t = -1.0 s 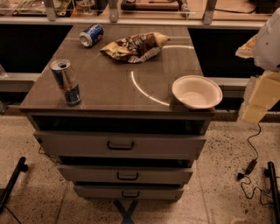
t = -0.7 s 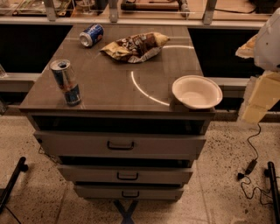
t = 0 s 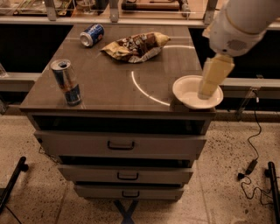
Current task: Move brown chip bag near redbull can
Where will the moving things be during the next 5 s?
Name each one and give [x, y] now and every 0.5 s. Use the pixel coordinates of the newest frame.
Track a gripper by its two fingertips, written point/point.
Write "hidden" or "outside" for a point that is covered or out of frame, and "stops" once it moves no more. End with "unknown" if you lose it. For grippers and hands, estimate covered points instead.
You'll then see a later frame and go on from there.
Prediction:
brown chip bag: [135, 47] [135, 47] [135, 47] [135, 47] [135, 47] [135, 47] [135, 47] [135, 45] [135, 39] [135, 35] [132, 38]
robot gripper: [203, 97]/[203, 35] [187, 81]/[190, 28] [171, 66]/[177, 22] [157, 56]/[165, 20] [149, 59]/[156, 25] [140, 62]/[147, 31] [138, 61]/[143, 40] [140, 55]/[143, 43] [143, 40]/[144, 32] [143, 37]/[145, 29] [140, 40]/[142, 31]

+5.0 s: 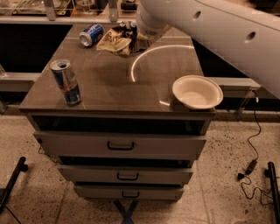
brown chip bag: [132, 38] [125, 41] [119, 46] [113, 52] [108, 59] [107, 65] [106, 68] stops
robot gripper: [140, 40]/[142, 31] [136, 45]/[138, 36] [131, 50]/[131, 40] [124, 56]/[124, 45] [120, 63]/[118, 50] [119, 67]/[117, 55] [118, 70]/[116, 57] [119, 75]/[114, 51] [122, 90]/[111, 31] [128, 83]/[119, 17] [133, 76]/[128, 4]

